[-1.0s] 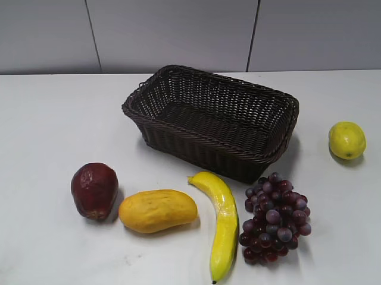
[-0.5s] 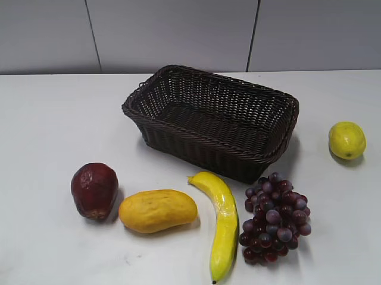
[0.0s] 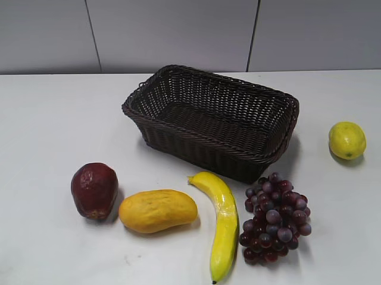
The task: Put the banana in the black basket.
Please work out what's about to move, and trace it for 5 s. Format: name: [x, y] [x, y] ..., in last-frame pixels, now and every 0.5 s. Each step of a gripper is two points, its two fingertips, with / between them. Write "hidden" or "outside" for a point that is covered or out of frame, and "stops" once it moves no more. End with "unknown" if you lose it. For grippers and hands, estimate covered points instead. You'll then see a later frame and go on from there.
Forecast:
yellow banana: [223, 221] [223, 221] [223, 221] [223, 221] [223, 221] [223, 221] [223, 221] [214, 223] [207, 196] [218, 138] [238, 53]
orange-yellow mango: [158, 210] [158, 210] [158, 210] [158, 210] [158, 210] [158, 210] [158, 210] [151, 226] [147, 235] stops
robot's right gripper: outside outside outside [375, 152]/outside [232, 233]/[270, 213] [203, 229]/[239, 212] [208, 234]/[244, 220] [217, 239]/[235, 232] [209, 214]/[228, 209] [224, 160]/[244, 152] [247, 66]/[264, 54]

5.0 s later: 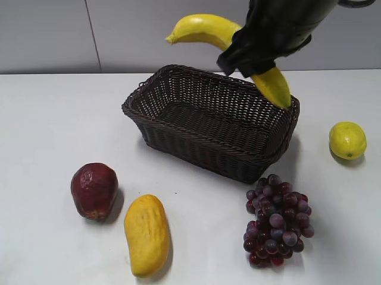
yellow banana: [239, 51] [226, 74] [216, 79] [217, 102] [219, 122] [217, 126] stops
robot's right gripper: [244, 71]/[262, 59] [238, 88]/[249, 74] [224, 91]/[232, 77] [222, 97]/[235, 75] [234, 105]/[256, 80] [265, 93]/[294, 79] [332, 57]/[368, 51] outside outside outside outside

